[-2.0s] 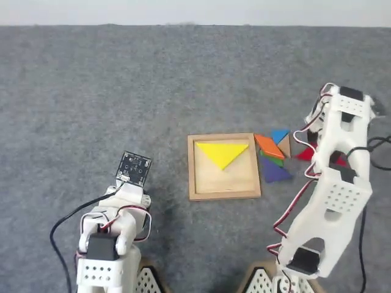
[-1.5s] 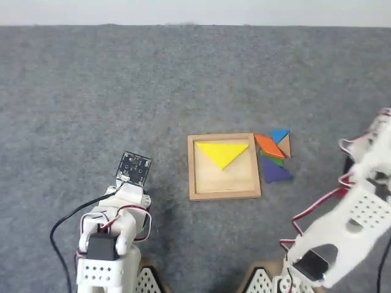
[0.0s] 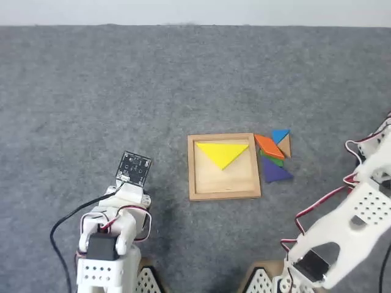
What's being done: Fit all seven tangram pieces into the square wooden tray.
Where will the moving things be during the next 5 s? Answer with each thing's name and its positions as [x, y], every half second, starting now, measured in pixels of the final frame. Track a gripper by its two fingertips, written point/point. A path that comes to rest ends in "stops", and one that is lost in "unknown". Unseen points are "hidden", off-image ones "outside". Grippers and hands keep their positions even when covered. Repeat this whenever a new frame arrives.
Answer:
large red triangle: hidden hidden [283, 129] [267, 141] [239, 161] [245, 170] [245, 174] [243, 175] [244, 173] [243, 168] [241, 164]
right gripper: [362, 167]/[379, 182] [324, 148]/[343, 158] [286, 129]/[307, 135] [253, 133]/[275, 135] [223, 154]/[247, 152] [226, 165]/[251, 163] [227, 167]/[252, 164] [229, 162]/[252, 157] [239, 187]/[255, 179] [237, 177]/[252, 170] [232, 167]/[246, 159]

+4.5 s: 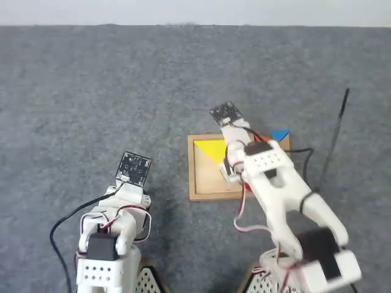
orange parallelogram: [269, 146] hidden [269, 146] [269, 146] [269, 146] [270, 151] [272, 155] [272, 158] hidden hidden [218, 167]
green square: hidden hidden hidden [272, 159] [272, 159] [281, 162] [290, 166] [296, 168] stops
medium purple triangle: hidden hidden [274, 172] [274, 172] [274, 172] [273, 179] [272, 186] [271, 190] stops
right gripper: [237, 177]/[252, 170] [232, 167]/[246, 159] [260, 159]/[277, 154] [264, 143]/[282, 136] [262, 147]/[281, 136] [264, 153]/[280, 142] [265, 158]/[280, 149] [261, 165]/[275, 155] [247, 170]/[261, 161] [227, 171]/[240, 161] [210, 171]/[223, 161]

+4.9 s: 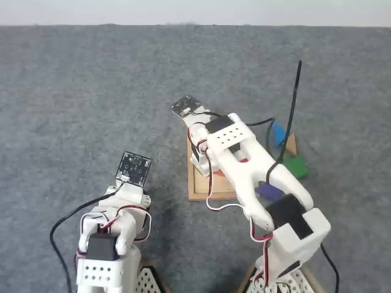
orange parallelogram: [218, 166] [216, 168] [214, 169] [214, 170] [221, 178] [224, 183] [225, 184] [225, 184] [222, 181] [217, 173] [210, 167]
right gripper: [210, 171]/[223, 161] [209, 173]/[222, 162] [204, 162]/[219, 152] [204, 162]/[217, 153] [210, 178]/[222, 169] [214, 187]/[225, 178] [216, 192]/[227, 181] [212, 179]/[224, 170] [227, 187]/[238, 178] [219, 181]/[230, 173] [202, 174]/[213, 165]

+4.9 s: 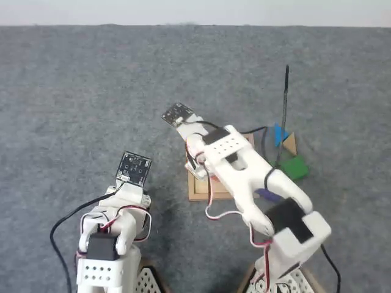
orange parallelogram: [211, 168] [205, 162] [202, 159] stops
small blue triangle: [280, 134] [280, 134] [280, 134] [280, 134] hidden [280, 134] hidden hidden hidden [284, 139] [286, 139]
right gripper: [205, 175]/[216, 166] [193, 170]/[204, 162] [195, 173]/[206, 165] [223, 186]/[234, 178] [266, 170]/[280, 167] [280, 168]/[295, 167] [274, 152]/[296, 151] [277, 141]/[299, 141] [279, 141]/[299, 141] [281, 142]/[298, 142] [283, 143]/[299, 144]

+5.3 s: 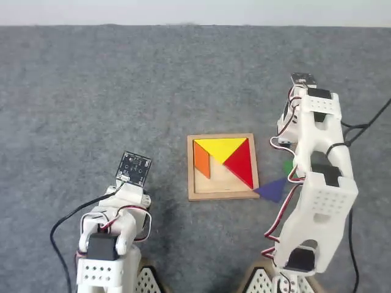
small tan triangle: hidden hidden hidden hidden hidden hidden [285, 152] [284, 152] hidden hidden [280, 136]
green square: [296, 168] [295, 168] [294, 167] [293, 170] [292, 172] [291, 172] [290, 172] [288, 172] stops
right gripper: [284, 143]/[299, 145] [283, 146]/[296, 146] [281, 148]/[293, 146] [268, 146]/[280, 143] [254, 144]/[266, 139] [261, 147]/[276, 144] [272, 151]/[293, 151] [274, 149]/[293, 152] [277, 146]/[294, 148] [275, 137]/[293, 139] [273, 131]/[289, 138]

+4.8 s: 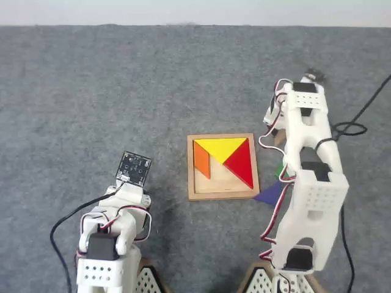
small tan triangle: [281, 136] [279, 136] [275, 150] [240, 151] [234, 151] [233, 150] [232, 150] [222, 148] [222, 148] [221, 152] [219, 163]
right gripper: [273, 131]/[291, 138] [272, 131]/[287, 138] [271, 143]/[280, 146] [236, 143]/[246, 145] [230, 144]/[240, 145] [229, 141]/[239, 141] [231, 143]/[243, 143] [224, 148]/[239, 146] [222, 143]/[238, 141] [221, 142]/[237, 140] [222, 155]/[238, 152]

